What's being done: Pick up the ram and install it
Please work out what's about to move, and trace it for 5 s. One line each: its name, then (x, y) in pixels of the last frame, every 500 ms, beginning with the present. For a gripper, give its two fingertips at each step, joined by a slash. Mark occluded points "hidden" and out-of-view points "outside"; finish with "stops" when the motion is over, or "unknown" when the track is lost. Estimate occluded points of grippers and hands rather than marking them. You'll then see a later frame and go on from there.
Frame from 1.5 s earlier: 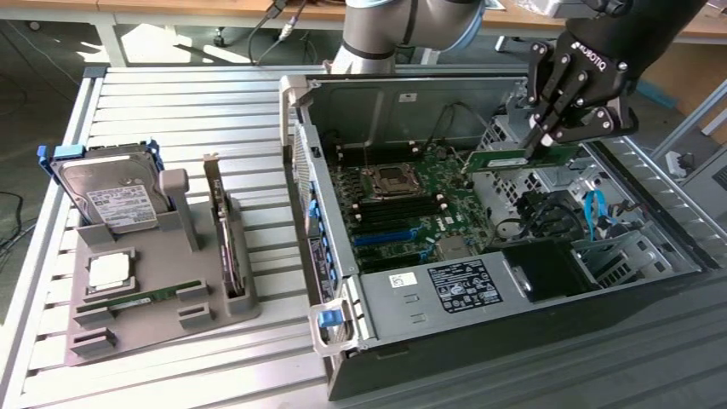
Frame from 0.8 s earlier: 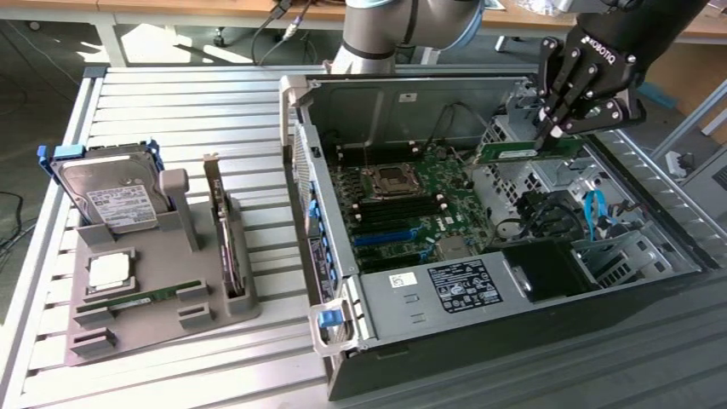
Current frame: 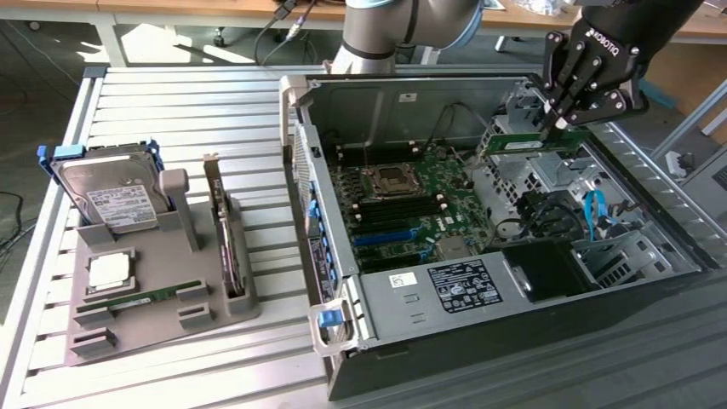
green RAM stick: (535, 141) (535, 141) (535, 141) (520, 140) (504, 140) (489, 139) (474, 139) (461, 143) (448, 147) (435, 151) (424, 155)
gripper: (550, 131)/(551, 132) (550, 131)/(551, 132) (550, 131)/(551, 132) (548, 131)/(549, 132) (528, 130)/(529, 131) (501, 129)/(502, 130) (483, 129)/(484, 130) (469, 131)/(469, 132) (457, 137)/(458, 138) (444, 142)/(445, 143) (432, 147)/(432, 148)

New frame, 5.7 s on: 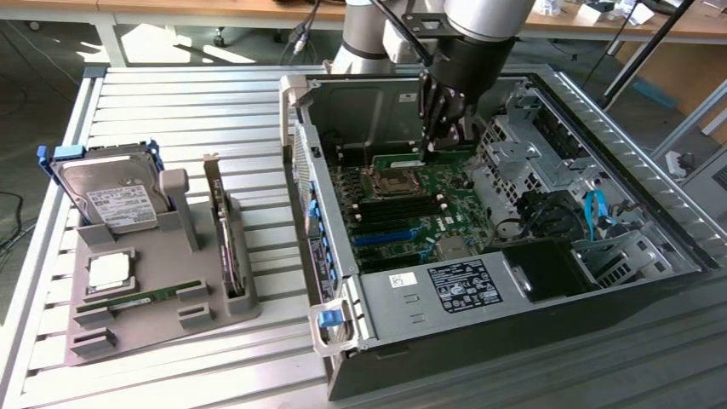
green RAM stick: (421, 160) (420, 165) (419, 169) (417, 174) (415, 180) (413, 185) (411, 190) (408, 194) (406, 198) stops
gripper: (428, 152)/(428, 153) (424, 155)/(425, 156) (425, 160)/(425, 162) (424, 166)/(425, 167) (422, 172)/(423, 173) (419, 178)/(420, 179) (418, 182)/(418, 183) (414, 186)/(415, 187) (412, 191)/(412, 192) stops

